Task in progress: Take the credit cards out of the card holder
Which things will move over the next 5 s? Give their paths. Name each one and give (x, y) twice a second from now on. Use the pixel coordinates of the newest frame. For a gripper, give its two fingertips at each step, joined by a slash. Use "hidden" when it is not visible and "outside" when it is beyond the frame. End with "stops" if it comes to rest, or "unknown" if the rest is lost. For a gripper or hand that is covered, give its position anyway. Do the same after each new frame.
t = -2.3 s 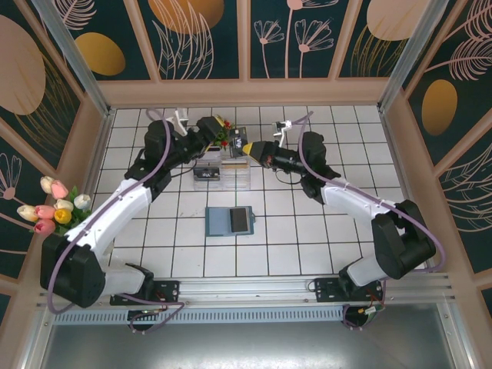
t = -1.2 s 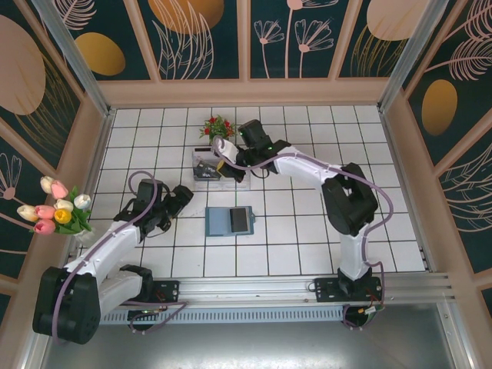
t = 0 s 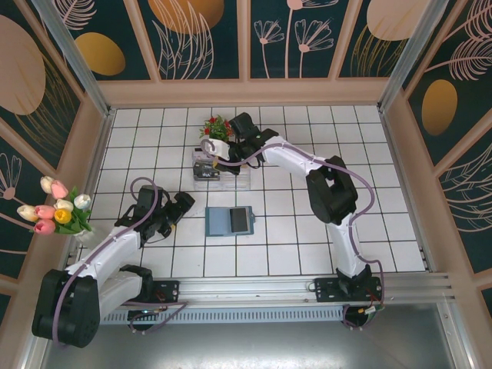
robot's left gripper: (176, 221)/(191, 203) (176, 223)/(191, 204) (176, 223)/(191, 204) (176, 223)/(191, 205) (177, 223)/(192, 204) (175, 218)/(193, 201) (179, 202)/(197, 191) (209, 206)/(220, 199) (223, 213)/(227, 210) (232, 217)/(233, 216) (229, 220)/(232, 218)
robot's right gripper: (215, 167)/(215, 166) (216, 168)/(216, 167) (215, 168)/(215, 167) (215, 170)/(215, 168) (213, 168)/(213, 165) (214, 155)/(217, 148) (245, 160)/(257, 156) (244, 205)/(253, 206) (240, 215)/(244, 216) (248, 217)/(251, 217) (248, 218)/(251, 218)

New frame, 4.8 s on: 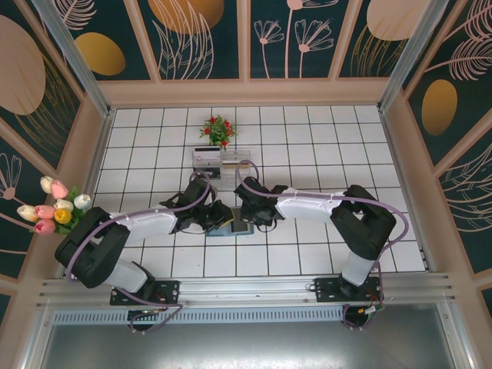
plain black card: (240, 220) (240, 220) (240, 220) (240, 220) (238, 220) (234, 220) (233, 221) (233, 221) (232, 221) stops
robot's left gripper: (231, 219)/(233, 218) (229, 222)/(231, 220) (228, 223)/(232, 220) (230, 223)/(233, 221) (231, 222)/(231, 222) (224, 223)/(224, 223) (224, 223)/(224, 223) (222, 222)/(228, 219) (220, 223)/(227, 219) (225, 222)/(229, 220) (221, 220)/(222, 220)
robot's right gripper: (249, 217)/(251, 218) (249, 219)/(252, 219) (249, 219)/(253, 220) (249, 219)/(253, 220) (249, 219)/(253, 220) (248, 217)/(251, 217) (241, 215)/(244, 215) (240, 220)/(243, 220) stops

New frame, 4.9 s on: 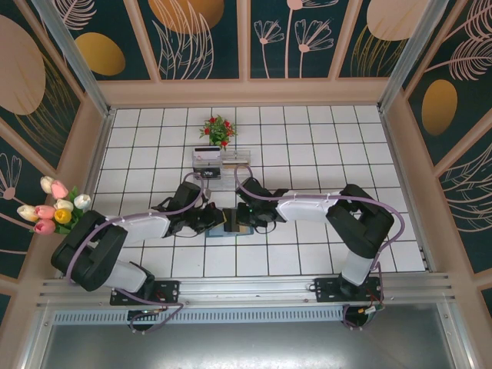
plain black card: (231, 220) (220, 219) (217, 179) (227, 161) (233, 150) (232, 149) (238, 152) (241, 157) (224, 154) (209, 157) (206, 163)
robot's left gripper: (224, 220)/(225, 220) (215, 218)/(215, 218) (211, 180)/(212, 179) (223, 158)/(223, 158) (226, 151)/(226, 151) (226, 150)/(226, 150) (221, 160)/(227, 153) (197, 196)/(214, 182) (172, 199)/(188, 182) (167, 200)/(183, 182) (169, 203)/(185, 185)
robot's right gripper: (240, 220)/(243, 221) (240, 219)/(243, 220) (232, 179)/(242, 183) (239, 157)/(245, 164) (239, 149)/(239, 153) (240, 154)/(240, 155) (243, 155)/(243, 156) (256, 168)/(256, 168) (231, 151)/(231, 151) (217, 156)/(217, 156) (214, 170)/(214, 170)

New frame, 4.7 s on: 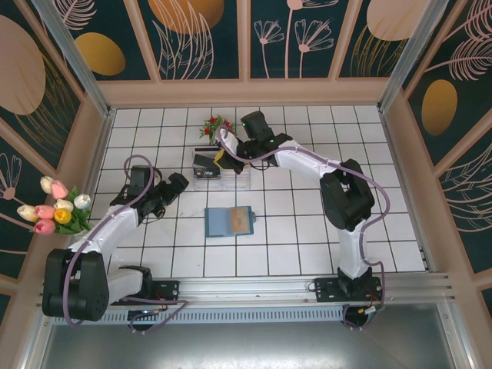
plain black card: (206, 162) (206, 164) (205, 166) (205, 168) (205, 170) stops
robot's left gripper: (168, 202)/(184, 184) (169, 203)/(185, 185) (171, 203)/(187, 185) (172, 203)/(188, 185) (173, 203)/(189, 185) (173, 203)/(189, 185) (172, 200)/(188, 183) (174, 199)/(191, 184) (188, 203)/(202, 193) (203, 212)/(210, 207) (212, 222)/(218, 218)
robot's right gripper: (215, 162)/(215, 162) (215, 170)/(215, 170) (214, 167)/(214, 166) (213, 168)/(213, 167) (212, 169)/(213, 167) (212, 169)/(213, 165) (208, 155)/(210, 149) (218, 155)/(224, 152) (232, 204)/(239, 205) (236, 216)/(244, 218) (243, 216)/(251, 218)

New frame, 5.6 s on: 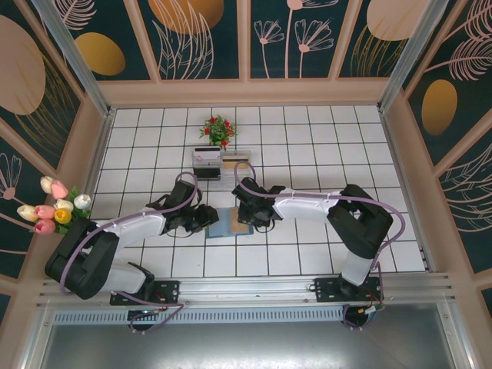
robot's right gripper: (244, 218)/(250, 219) (244, 218)/(251, 219) (246, 218)/(249, 219) (240, 217)/(244, 218) (233, 213)/(236, 214) (226, 213)/(231, 214) (224, 216)/(230, 217) (222, 217)/(232, 219) (223, 209)/(234, 211) (230, 210)/(240, 213) (237, 217)/(247, 220)

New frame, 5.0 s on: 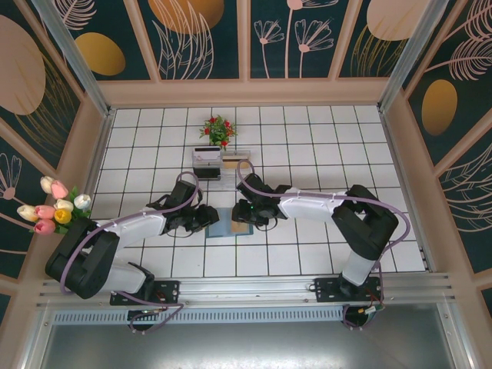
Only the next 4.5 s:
gold card: (240, 221) (240, 221) (238, 221) (236, 221) (234, 221) (232, 220) (232, 220) (230, 219) (226, 219) (222, 220)
robot's left gripper: (211, 222)/(217, 219) (211, 222)/(217, 219) (211, 223)/(217, 219) (212, 221)/(215, 219) (226, 219)/(226, 219) (224, 221)/(224, 221) (222, 221)/(223, 221) (204, 210)/(209, 208) (199, 216)/(207, 212) (190, 217)/(197, 213)
robot's right gripper: (237, 217)/(247, 220) (238, 219)/(249, 221) (235, 219)/(246, 222) (234, 219)/(244, 222) (234, 220)/(242, 222) (236, 220)/(245, 222) (234, 221)/(241, 223) (228, 217)/(234, 219) (224, 214)/(230, 216) (214, 216)/(220, 218)

